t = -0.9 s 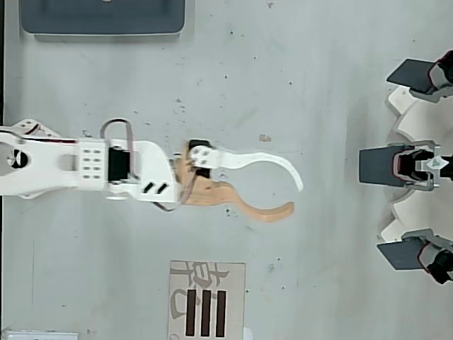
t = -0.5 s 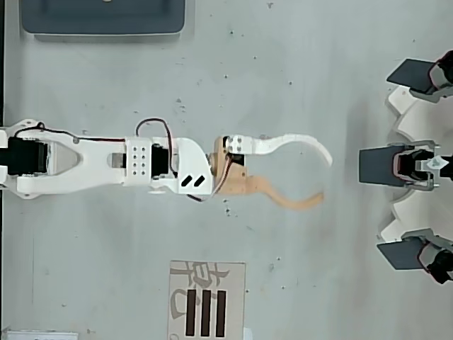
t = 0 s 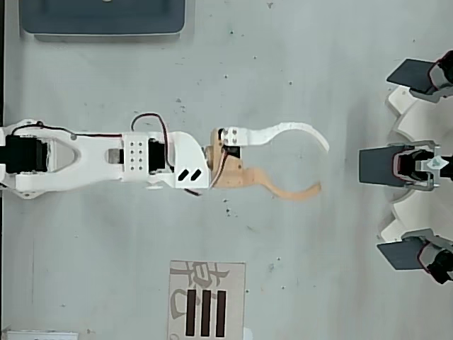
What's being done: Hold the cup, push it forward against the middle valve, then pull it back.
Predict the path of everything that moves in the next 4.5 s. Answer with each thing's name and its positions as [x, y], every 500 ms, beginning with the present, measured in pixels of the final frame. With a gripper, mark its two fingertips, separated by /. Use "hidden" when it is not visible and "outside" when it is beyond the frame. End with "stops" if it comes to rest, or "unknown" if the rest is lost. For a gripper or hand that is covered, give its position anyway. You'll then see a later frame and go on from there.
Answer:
paper cup with white interior: hidden hidden hidden [305, 210] [287, 188] [287, 177] [320, 168] [344, 162] [337, 162] [331, 162]
white and tan robot gripper: [328, 150]/[319, 186] [319, 168]/[309, 206] [316, 174]/[303, 214] [315, 178]/[303, 215] [314, 180]/[303, 215] [313, 171]/[303, 203] [343, 160]/[335, 191] [366, 152]/[359, 182] [360, 152]/[352, 183] [353, 152]/[346, 184]

